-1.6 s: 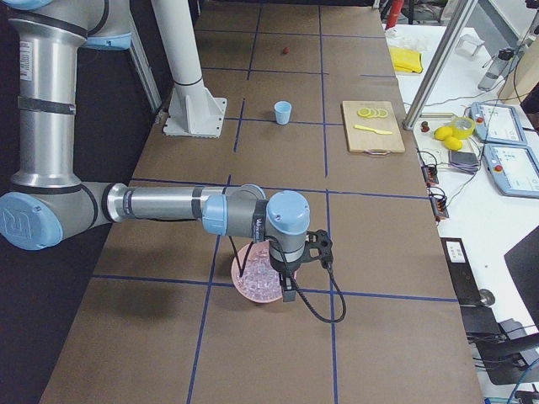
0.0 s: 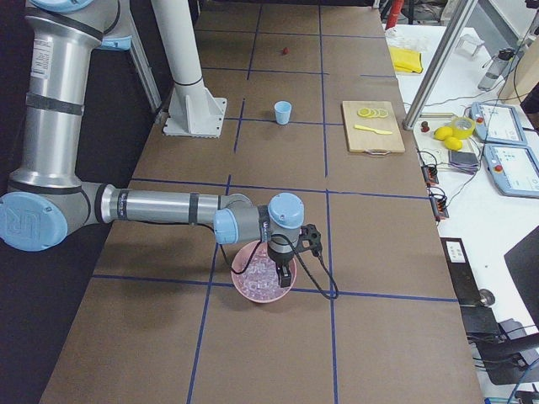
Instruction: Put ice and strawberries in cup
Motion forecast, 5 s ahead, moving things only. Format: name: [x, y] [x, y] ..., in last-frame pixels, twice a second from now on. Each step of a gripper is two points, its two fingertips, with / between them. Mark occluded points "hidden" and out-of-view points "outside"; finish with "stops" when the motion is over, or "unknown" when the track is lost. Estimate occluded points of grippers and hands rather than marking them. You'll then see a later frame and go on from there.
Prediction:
clear ice cube: [279, 279] [279, 279] [279, 279] [279, 278] [279, 277] [289, 261] [298, 209] [308, 156] [300, 131] [289, 109] hidden
robot's right gripper: [276, 256]/[282, 282] [277, 260]/[283, 286] [278, 260]/[283, 284] [274, 263]/[278, 285] [274, 271]/[275, 278] [291, 253]/[293, 260] [321, 203]/[323, 210] [311, 150]/[312, 155] [291, 114]/[291, 118] [286, 97]/[285, 101] [286, 99]/[286, 102]

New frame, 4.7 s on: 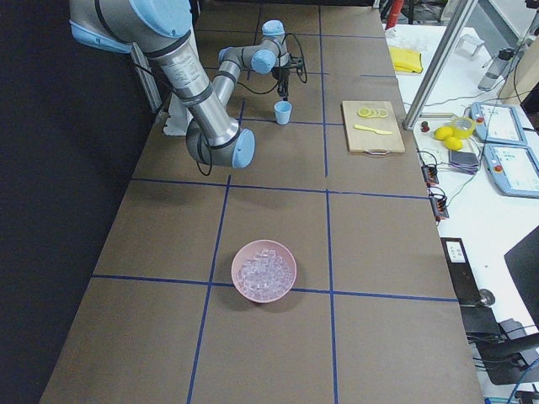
robot's right gripper: [286, 97]/[285, 101] [286, 99]/[286, 103] [288, 92]/[286, 104] [302, 101]/[300, 115] [300, 136]/[304, 153] [291, 181]/[302, 200] [274, 212]/[290, 233] [268, 232]/[284, 254] [266, 246]/[284, 266] [256, 252]/[276, 269] [255, 254]/[275, 270]

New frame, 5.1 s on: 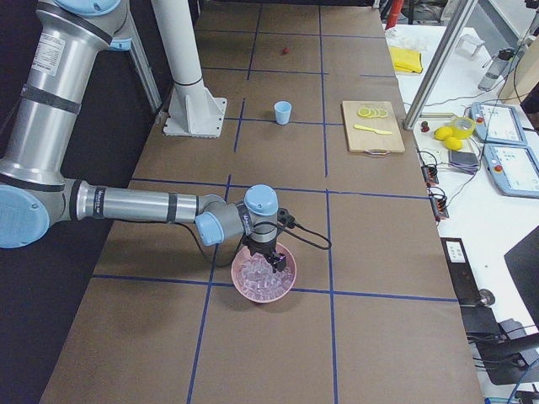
clear ice cube: [265, 268] [265, 268] [265, 268] [265, 268] [265, 268] [273, 247] [285, 218] [293, 189] [288, 160] [282, 131] [277, 104]
robot's right gripper: [254, 255]/[275, 270] [253, 258]/[273, 273] [252, 261]/[272, 275] [255, 263]/[269, 274] [259, 265]/[266, 270] [263, 251]/[270, 257] [281, 219]/[284, 226] [296, 179]/[296, 186] [294, 142]/[294, 148] [285, 109]/[284, 114] [279, 101]/[278, 105]

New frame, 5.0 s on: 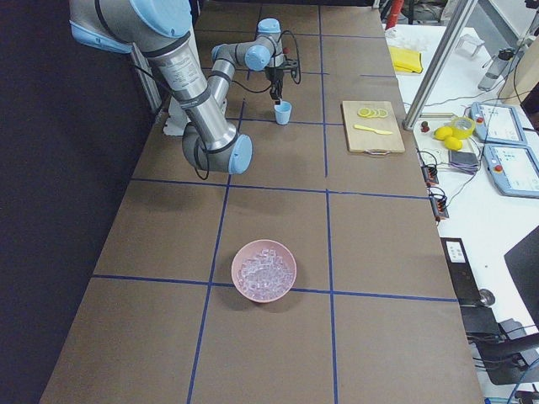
robot's right gripper: [279, 101]/[278, 105] [281, 101]/[280, 105] [283, 101]/[282, 105] [285, 95]/[281, 106] [289, 96]/[286, 109] [292, 117]/[294, 131] [293, 154]/[300, 171] [282, 196]/[293, 219] [264, 233]/[277, 258] [259, 252]/[269, 278] [258, 255]/[266, 281]

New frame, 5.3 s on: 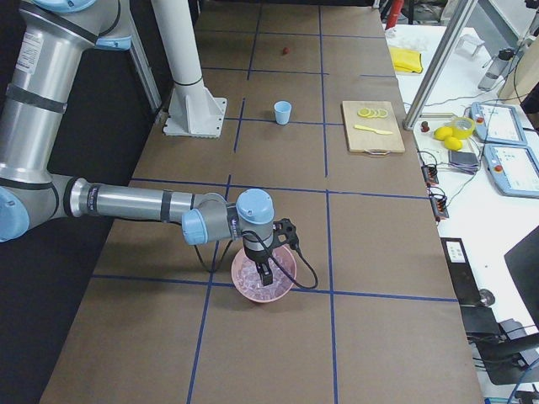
clear ice cube: [264, 290] hidden hidden hidden hidden hidden [266, 284] [274, 266] [282, 248] [300, 204] [298, 164]
robot's right gripper: [256, 257]/[265, 282] [256, 268]/[264, 290] [257, 269]/[264, 290] [256, 271]/[263, 291] [259, 272]/[266, 292] [259, 273]/[266, 292] [261, 277]/[265, 288] [265, 273]/[267, 279] [280, 241]/[282, 247] [302, 199]/[304, 205] [306, 154]/[307, 158]

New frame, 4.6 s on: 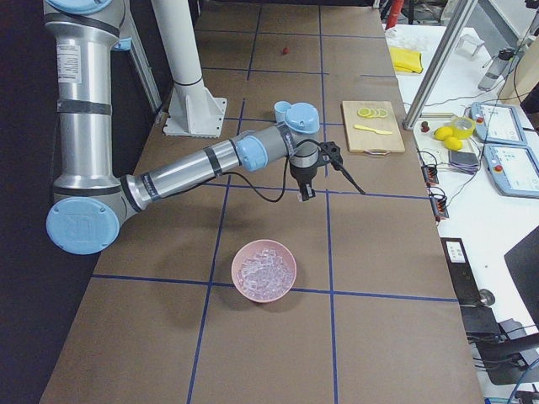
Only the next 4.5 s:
clear ice cube: [302, 199] [298, 160] [294, 121] [291, 109] [288, 107] [284, 105] hidden hidden hidden hidden
robot's right gripper: [303, 194]/[305, 200] [305, 149]/[306, 153] [296, 113]/[296, 117] [291, 98]/[291, 101] [287, 101]/[286, 104] [286, 99]/[285, 104] [286, 94]/[284, 106] [294, 97]/[292, 109] [319, 110]/[321, 126] [329, 151]/[337, 171]

